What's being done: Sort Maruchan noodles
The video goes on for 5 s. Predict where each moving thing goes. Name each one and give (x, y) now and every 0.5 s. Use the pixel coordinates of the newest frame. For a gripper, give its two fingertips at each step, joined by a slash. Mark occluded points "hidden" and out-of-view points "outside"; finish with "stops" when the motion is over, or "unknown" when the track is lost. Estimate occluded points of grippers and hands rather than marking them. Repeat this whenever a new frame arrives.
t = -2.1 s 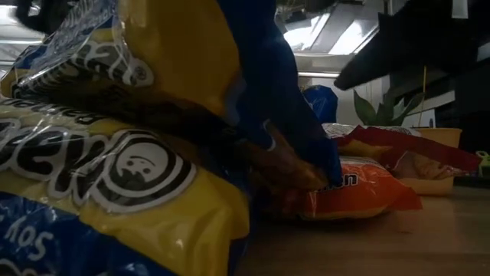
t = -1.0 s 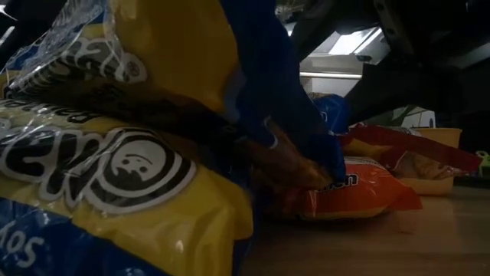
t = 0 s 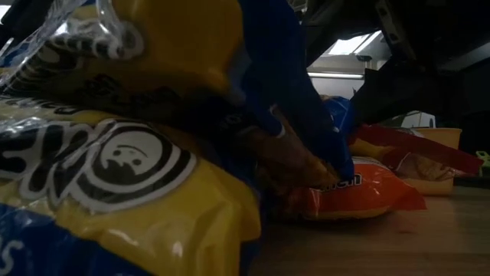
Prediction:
blue soy sauce ramen packet: (310, 129) (312, 133) hidden hidden hidden hidden (288, 39) (269, 37) hidden hidden hidden
blue soy sauce ramen packet: (184, 71) (176, 61) (172, 59) (167, 57) (164, 55) (162, 55) stops
right gripper: (296, 75)/(338, 124) (302, 83)/(341, 129) (299, 88)/(332, 125) (297, 93)/(323, 121) (295, 96)/(316, 116) (299, 68)/(316, 83) (306, 9)/(328, 25) (307, 14)/(338, 35) (309, 33)/(331, 54) (305, 41)/(328, 60) (305, 41)/(328, 60)

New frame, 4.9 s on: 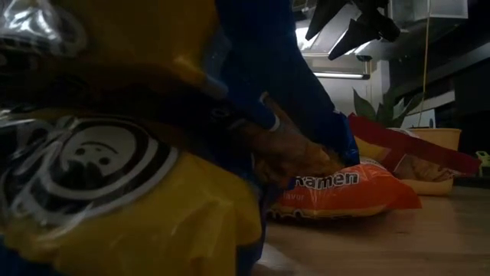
blue soy sauce ramen packet: (158, 54) (158, 54) (158, 54) (156, 54) (155, 54) (153, 54) (153, 55) (152, 55) (150, 55) (147, 56) (145, 56)
blue soy sauce ramen packet: (97, 202) (97, 202) (97, 202) (95, 203) (95, 203) (93, 204) (93, 204) (92, 205) (90, 205) stops
dark red ramen packet: (403, 150) (403, 150) (403, 150) (403, 150) (403, 150) (398, 152) (371, 152) (371, 108) (384, 109) (399, 122) (401, 138)
orange chicken ramen packet: (319, 186) (319, 186) (319, 186) (319, 186) (319, 186) (322, 173) (309, 179) stops
right gripper: (305, 41)/(328, 60) (305, 41)/(328, 60) (321, 54)/(345, 77) (381, 76)/(436, 92) (374, 129)/(425, 152) (354, 134)/(394, 161) (354, 138)/(368, 158) (364, 104)/(368, 114) (375, 110)/(380, 116) (387, 127)/(393, 131) (386, 143)/(395, 144)

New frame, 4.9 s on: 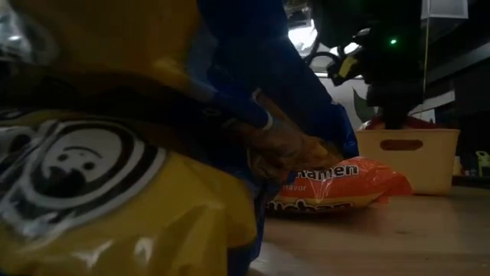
blue soy sauce ramen packet: (87, 207) (87, 207) (86, 208) (86, 208) (133, 185) (191, 157) (217, 150) (223, 158) (228, 166) stops
dark red ramen packet: (402, 133) (398, 155) (398, 159) (398, 159) hidden hidden hidden hidden hidden hidden hidden
right gripper: (389, 141)/(396, 143) (371, 129)/(385, 132) (347, 48)/(358, 63) outside outside outside outside outside (272, 88)/(279, 90) (275, 97)/(283, 99) (280, 111)/(288, 112)

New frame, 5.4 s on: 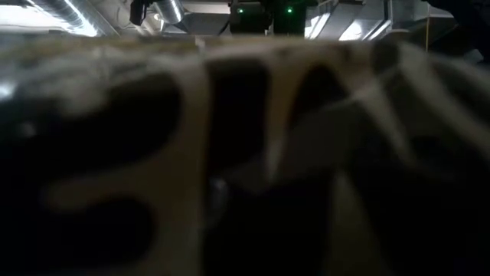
blue soy sauce ramen packet: (230, 169) (230, 169) (230, 169) (230, 169) (230, 169) (233, 166) (241, 161) (249, 156) (249, 175) (243, 204) (232, 207)
right gripper: (285, 123)/(292, 123) (286, 125)/(294, 125) (283, 128)/(301, 128) (281, 115)/(304, 115) (280, 98)/(305, 98) (279, 88)/(306, 88) outside outside outside (357, 48)/(397, 90) (322, 91)/(350, 121)

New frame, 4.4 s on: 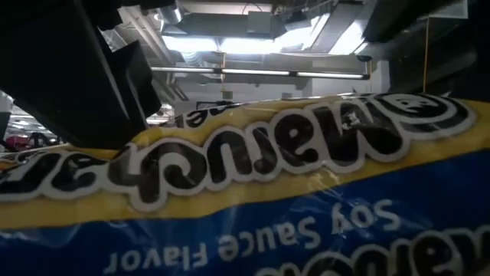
blue soy sauce ramen packet: (245, 203) (234, 206) (223, 210) (223, 164) (231, 85) (240, 100) (247, 131) (248, 136) (249, 143) (251, 150) (251, 152)
left gripper: (153, 165)/(126, 169) (153, 162)/(128, 164) (153, 158)/(130, 159) outside outside outside outside outside outside (162, 61)/(142, 64) (160, 97)/(140, 101)
right gripper: (364, 40)/(406, 84) (329, 82)/(360, 115) (293, 125)/(313, 145) (271, 111)/(286, 125) (258, 61)/(271, 72) (257, 87)/(268, 94) (258, 123)/(270, 130) (258, 120)/(279, 136) (273, 88)/(286, 104) (288, 56)/(294, 72) (272, 79)/(280, 93)

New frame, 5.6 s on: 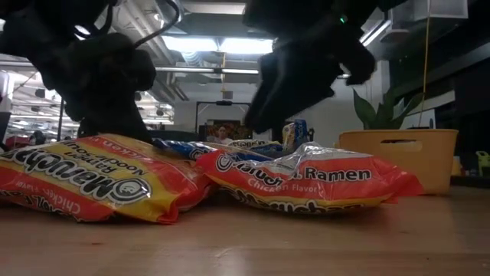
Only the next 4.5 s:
orange chicken ramen packet: (309, 179) (309, 179) (306, 180) (298, 182) (288, 182) (283, 179) stops
blue soy sauce ramen packet: (212, 159) (215, 160) (216, 160) (214, 160) (213, 158) (210, 140) (210, 111) (229, 86) (254, 110) (260, 129)
left gripper: (157, 150)/(138, 157) (169, 155)/(154, 162) (175, 155)/(162, 163) (185, 148)/(167, 162) (193, 131)/(177, 149) (198, 100)/(186, 120) (194, 50)/(184, 62) (190, 2)/(179, 5) (185, 9)/(176, 10) (182, 19)/(175, 20)
right gripper: (244, 125)/(256, 133) (232, 125)/(244, 141) (226, 127)/(231, 154) (221, 140)/(226, 162) (220, 148)/(222, 164) (217, 132)/(213, 144) (213, 96)/(208, 105) (223, 71)/(221, 78) (242, 98)/(246, 103) (244, 121)/(249, 126)

